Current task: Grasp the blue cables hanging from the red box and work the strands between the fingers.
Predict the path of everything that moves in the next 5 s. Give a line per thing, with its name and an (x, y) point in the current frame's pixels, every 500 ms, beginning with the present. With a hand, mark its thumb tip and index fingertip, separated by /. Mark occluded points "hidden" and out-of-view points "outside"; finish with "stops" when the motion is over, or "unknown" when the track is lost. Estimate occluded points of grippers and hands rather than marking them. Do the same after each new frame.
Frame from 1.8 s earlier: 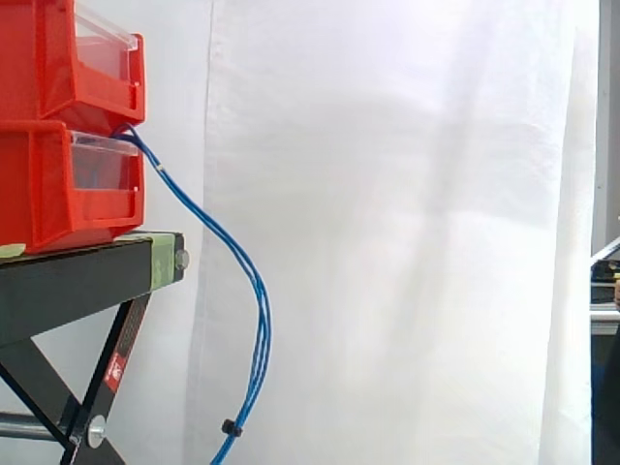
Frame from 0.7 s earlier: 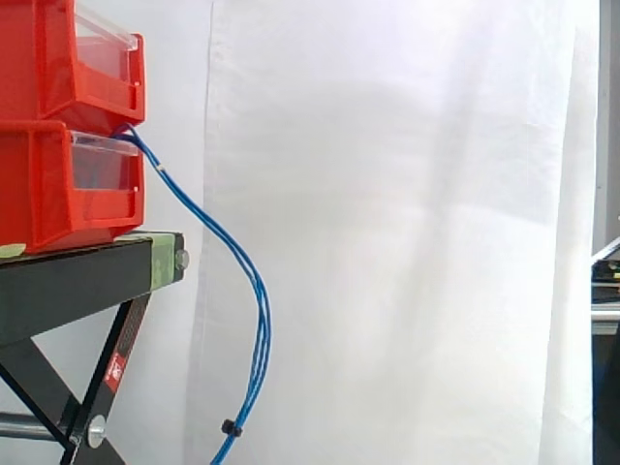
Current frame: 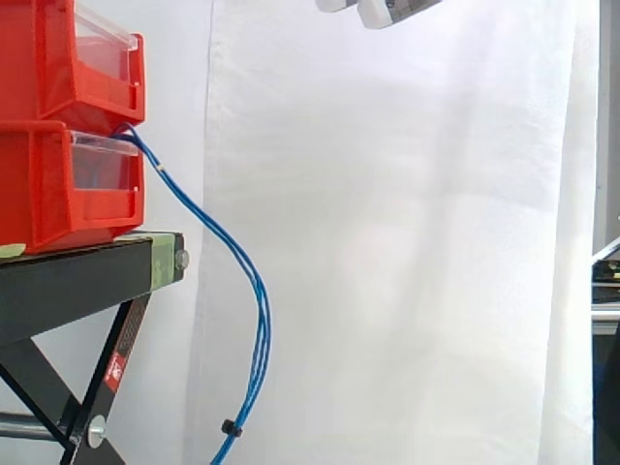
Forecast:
blue cable bundle: (252, 275) (252, 275) (252, 275) (252, 275) (252, 275) (252, 275) (252, 275) (252, 275) (252, 275) (238, 277) (240, 277)
five-fingered robot hand: outside outside (380, 0)/(246, 0) (409, 0)/(280, 116) (400, 24)/(287, 181) (381, 51)/(292, 190) (341, 110)/(264, 230) (281, 197)/(208, 301) (237, 224)/(172, 323) (217, 194)/(156, 307) (201, 194)/(152, 298)

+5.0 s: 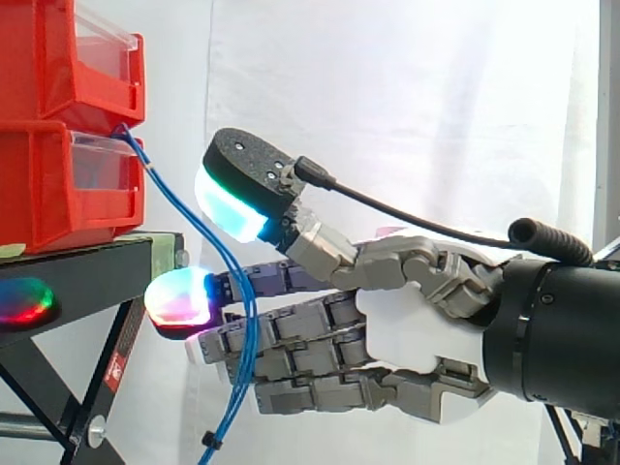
blue cable bundle: (240, 277) (242, 277) (244, 276) (243, 276) (242, 276) (243, 276) (251, 275) (278, 271) (297, 265) stops
five-fingered robot hand: (201, 194)/(152, 298) (197, 186)/(153, 284) (191, 180)/(153, 272) (181, 182)/(148, 271) (173, 186)/(145, 272) (178, 198)/(154, 282) (186, 210)/(166, 293) (184, 220)/(165, 300) (177, 233)/(161, 312) (177, 265)/(165, 340) (178, 275)/(167, 347)

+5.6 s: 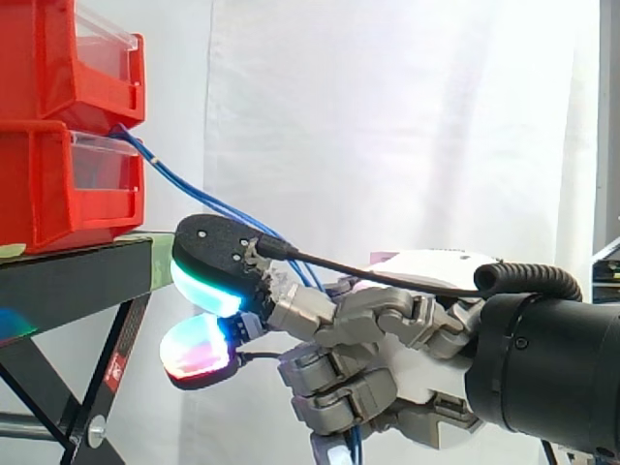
five-fingered robot hand: (178, 280)/(168, 350) (183, 310)/(178, 373) (193, 348)/(192, 398) stops

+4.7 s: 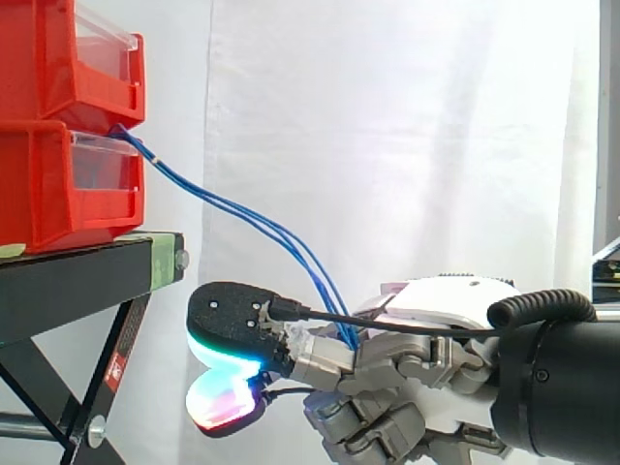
blue cable bundle: (312, 268) (312, 268) (312, 268) (312, 268) (321, 247) (341, 234) (364, 237) (363, 217) (369, 201) (372, 216) (366, 220)
five-fingered robot hand: (194, 349)/(193, 399) (194, 349)/(193, 399) (194, 349)/(193, 399) (194, 349)/(193, 399) (189, 292)/(189, 354) (206, 195)/(198, 287) (242, 96)/(215, 226) (217, 10)/(180, 139) (209, 0)/(178, 100) (212, 41)/(203, 134) (207, 59)/(211, 139)

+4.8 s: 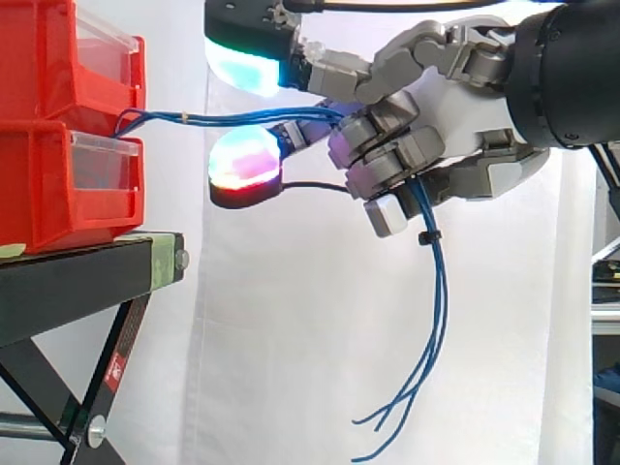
blue cable bundle: (373, 226) (356, 211) (358, 209) (357, 201) (352, 189) (350, 179) (351, 176) (355, 177) (361, 175) (368, 173) (374, 171)
five-fingered robot hand: (214, 65)/(218, 154) (196, 50)/(201, 116) (200, 57)/(210, 113) (199, 58)/(213, 104) (196, 58)/(211, 92) (198, 58)/(210, 86) (197, 57)/(210, 84) (204, 59)/(216, 84) (213, 61)/(219, 85) (222, 63)/(222, 86) (230, 64)/(223, 87)

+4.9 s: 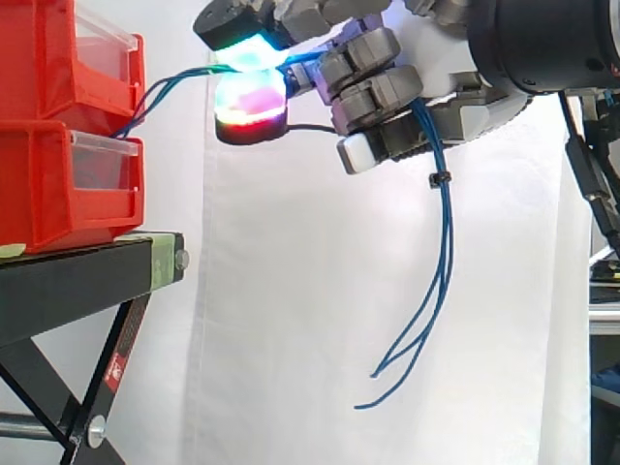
blue cable bundle: (374, 171) (375, 171) (376, 170) (374, 170) (372, 170) (365, 157) (359, 150) (370, 186) (354, 214) (337, 214) (328, 204)
five-fingered robot hand: (230, 64)/(224, 86) (234, 66)/(220, 90) (239, 68)/(217, 94) (237, 65)/(215, 92) (232, 62)/(217, 89) (234, 51)/(217, 77) (233, 44)/(218, 71) (236, 86)/(222, 112) (221, 107)/(210, 132) (201, 100)/(191, 126) (181, 82)/(175, 109)

